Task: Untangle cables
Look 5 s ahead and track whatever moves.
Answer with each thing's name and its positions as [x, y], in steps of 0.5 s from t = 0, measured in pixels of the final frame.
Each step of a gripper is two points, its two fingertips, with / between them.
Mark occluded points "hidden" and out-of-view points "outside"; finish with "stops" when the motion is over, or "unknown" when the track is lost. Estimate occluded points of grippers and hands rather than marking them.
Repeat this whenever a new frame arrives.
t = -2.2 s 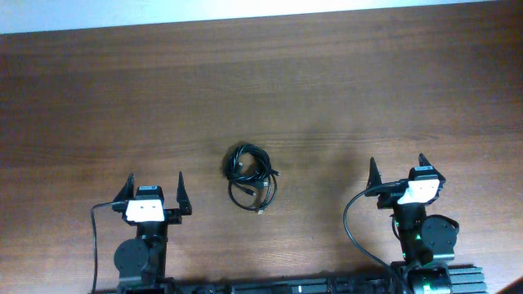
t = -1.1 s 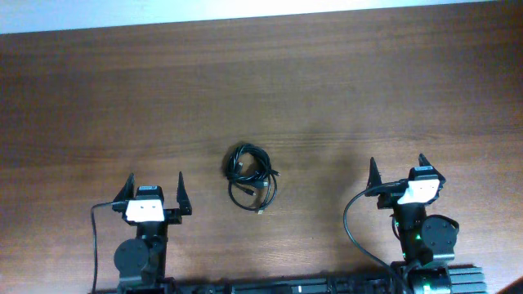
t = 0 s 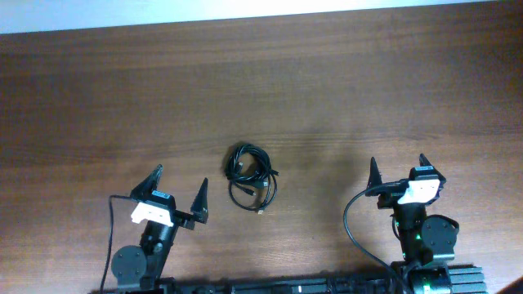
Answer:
black cable: [251, 175] [251, 175] [251, 175] [248, 175] [243, 174] [243, 173] [253, 175] [267, 177] [279, 161] [291, 132] [280, 154]
black cable: [251, 178] [251, 178] [251, 178] [247, 179] [240, 178] [240, 177] [252, 177] [266, 178] [279, 161] [291, 132] [279, 155]
black cable: [249, 169] [249, 169] [249, 169] [247, 170] [243, 171] [243, 171] [254, 173] [267, 177] [279, 161] [291, 132] [280, 154]
robot's left gripper: [163, 165]/[205, 178] [159, 141]/[201, 148] [217, 165]/[243, 156] [223, 182]/[234, 173] [212, 148]/[245, 165] [225, 180]/[243, 170] [225, 139]/[226, 139] [262, 154]/[262, 155] [259, 147]/[266, 153] [237, 142]/[271, 139] [240, 125]/[265, 150]
robot's right gripper: [374, 159]/[418, 155] [374, 159]/[418, 155] [374, 159]/[418, 155] [374, 159]/[418, 155] [374, 159]/[418, 155] [374, 159]/[418, 155] [344, 175]/[372, 172] [307, 170]/[314, 155] [291, 156]/[291, 156] [306, 129]/[306, 129] [289, 160]/[289, 160]

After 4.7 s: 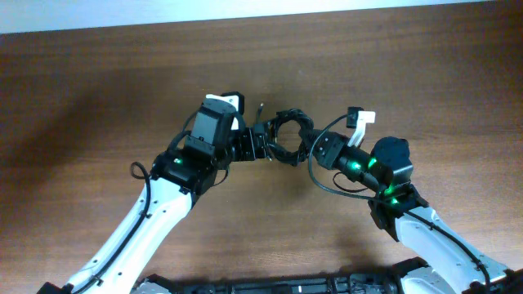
black cable: [289, 136] [276, 163] [270, 177] [253, 152] [262, 141] [268, 142] [275, 141] [275, 135] [270, 131] [265, 128] [288, 129]
black cable: [289, 136] [274, 164] [266, 179] [251, 157] [261, 146] [268, 148] [276, 146] [274, 138] [270, 134] [267, 132] [287, 134]
black cable: [289, 136] [276, 163] [270, 177] [252, 150] [260, 137] [266, 136] [272, 136] [273, 132] [268, 128] [262, 124] [284, 129]
robot's left gripper: [237, 134]/[270, 131] [233, 125]/[257, 152] [264, 156]/[270, 178] [252, 136]/[253, 137] [242, 130]/[243, 130] [258, 131]/[259, 130] [252, 126]/[253, 127] [291, 149]/[292, 149] [235, 118]/[236, 118] [251, 125]/[251, 124] [275, 135]/[276, 135]
robot's right gripper: [302, 133]/[302, 133] [290, 159]/[290, 159] [285, 176]/[285, 176] [282, 176]/[291, 158] [266, 163]/[281, 160] [272, 161]/[273, 161] [277, 158]/[277, 158] [296, 132]/[301, 135] [258, 162]/[279, 152] [271, 159]/[272, 159] [287, 153]/[287, 153]

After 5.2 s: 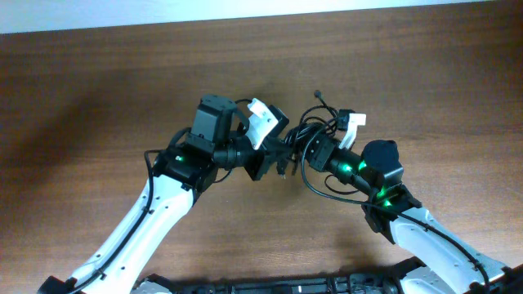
black cable: [309, 131] [260, 122] [276, 132] [290, 137] [297, 134] [293, 140] [302, 130] [312, 120] [305, 123] [286, 115] [284, 116]
black cable: [306, 136] [260, 128] [275, 139] [292, 144] [307, 140] [295, 157] [300, 150] [305, 144] [299, 147] [278, 138] [275, 141]
black cable: [306, 134] [259, 120] [274, 130] [288, 136] [294, 134] [290, 137] [300, 127] [310, 116] [304, 120] [285, 112] [284, 113]
robot's left gripper: [291, 149]/[291, 150] [239, 118]/[239, 118] [261, 133]/[261, 133] [276, 136]/[276, 136] [280, 132]/[280, 132] [276, 138]/[276, 138] [285, 157]/[286, 161] [269, 135]/[298, 130] [289, 118]/[293, 115] [264, 97]/[268, 96] [270, 95]/[275, 96]
robot's right gripper: [296, 133]/[296, 133] [312, 125]/[331, 118] [309, 132]/[327, 121] [303, 122]/[322, 117] [358, 110]/[381, 118] [323, 144]/[333, 113] [306, 148]/[306, 148] [334, 100]/[334, 100] [316, 108]/[316, 108] [281, 143]/[297, 128] [271, 160]/[271, 160]

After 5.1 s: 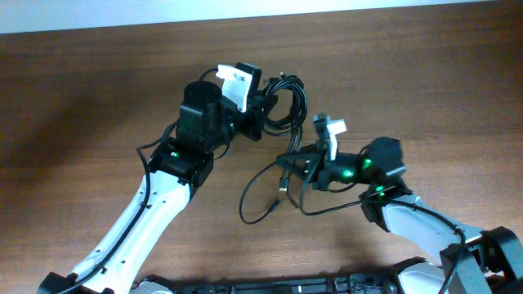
black cable: [284, 117] [303, 116] [294, 112] [266, 106] [293, 147] [303, 143] [313, 138] [328, 130] [324, 127] [296, 125] [263, 124]
black cable: [275, 142] [291, 137] [285, 131] [265, 124] [284, 160] [292, 156] [299, 152] [300, 145] [312, 140] [289, 132] [257, 123]
black cable: [284, 114] [304, 122] [293, 123] [263, 119] [286, 157] [293, 154] [301, 152] [303, 142] [316, 136] [291, 130] [257, 124]
robot's left gripper: [270, 94]/[275, 97] [294, 115]/[298, 119] [302, 132]/[305, 137] [259, 111]/[262, 115] [280, 144]/[280, 149] [284, 147]/[284, 152] [295, 160]/[295, 165] [281, 147]/[282, 150] [301, 134]/[302, 137] [289, 120]/[290, 122] [245, 101]/[248, 96]
robot's right gripper: [277, 160]/[277, 160] [292, 132]/[293, 132] [303, 117]/[303, 117] [318, 128]/[323, 110] [320, 117]/[332, 90] [307, 118]/[317, 94] [333, 92]/[354, 92] [392, 87]/[418, 100] [359, 87]/[381, 86] [376, 89]/[398, 98] [313, 131]/[324, 122]

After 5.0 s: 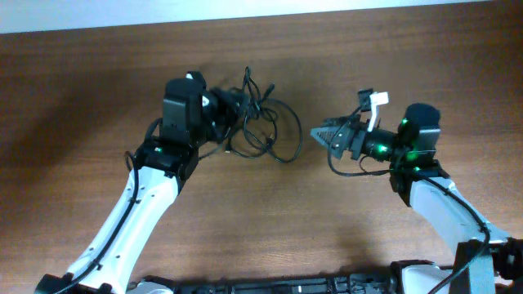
black cable: [263, 124] [266, 139] [263, 139] [261, 134] [272, 132] [285, 132] [288, 122] [317, 114] [360, 114] [354, 98] [345, 90]
black cable: [257, 123] [259, 133] [257, 133] [256, 129] [265, 128] [266, 126] [226, 112] [186, 109] [185, 125] [214, 132] [242, 128]
black cable: [257, 124] [258, 142] [257, 142] [256, 138] [265, 136] [273, 135] [254, 124] [248, 123] [267, 142] [280, 144] [290, 134]
robot's left gripper: [245, 101]/[248, 96] [183, 129]/[218, 109] [166, 130]/[200, 108] [172, 135]/[206, 115] [206, 129]/[239, 130] [252, 126]/[272, 136] [271, 131]/[273, 131] [120, 93]/[120, 93] [103, 123]/[103, 123] [193, 116]/[193, 116] [229, 140]/[229, 140]
robot's right gripper: [313, 131]/[324, 122] [302, 108]/[320, 105] [257, 159]/[272, 148] [267, 139]/[272, 136] [268, 118]/[268, 118] [273, 118]/[273, 118] [273, 118]/[273, 118] [387, 105]/[387, 105] [474, 81]/[474, 81] [397, 40]/[397, 40] outside

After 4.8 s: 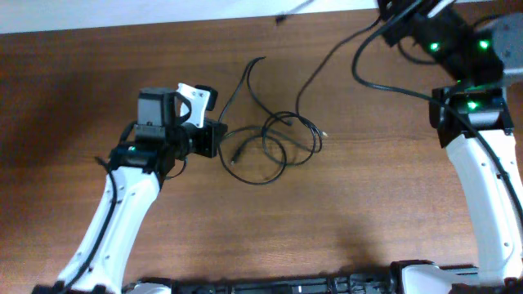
black cable: [327, 73] [372, 116] [339, 152] [337, 151] [349, 131] [383, 106] [425, 87] [467, 67] [494, 60] stops
black cable: [252, 131] [227, 124] [224, 121] stops
robot's left gripper: [225, 126]/[225, 126] [177, 154]/[186, 154] [167, 152]/[206, 149] [168, 150]/[207, 146] stops
robot's right gripper: outside [459, 61]/[459, 61] [342, 130]/[375, 138] [340, 111]/[349, 134] [325, 90]/[325, 90] [461, 76]/[461, 76] [499, 42]/[499, 43] [454, 40]/[489, 51] [330, 95]/[356, 104] [266, 117]/[289, 117] [272, 124]/[283, 129]

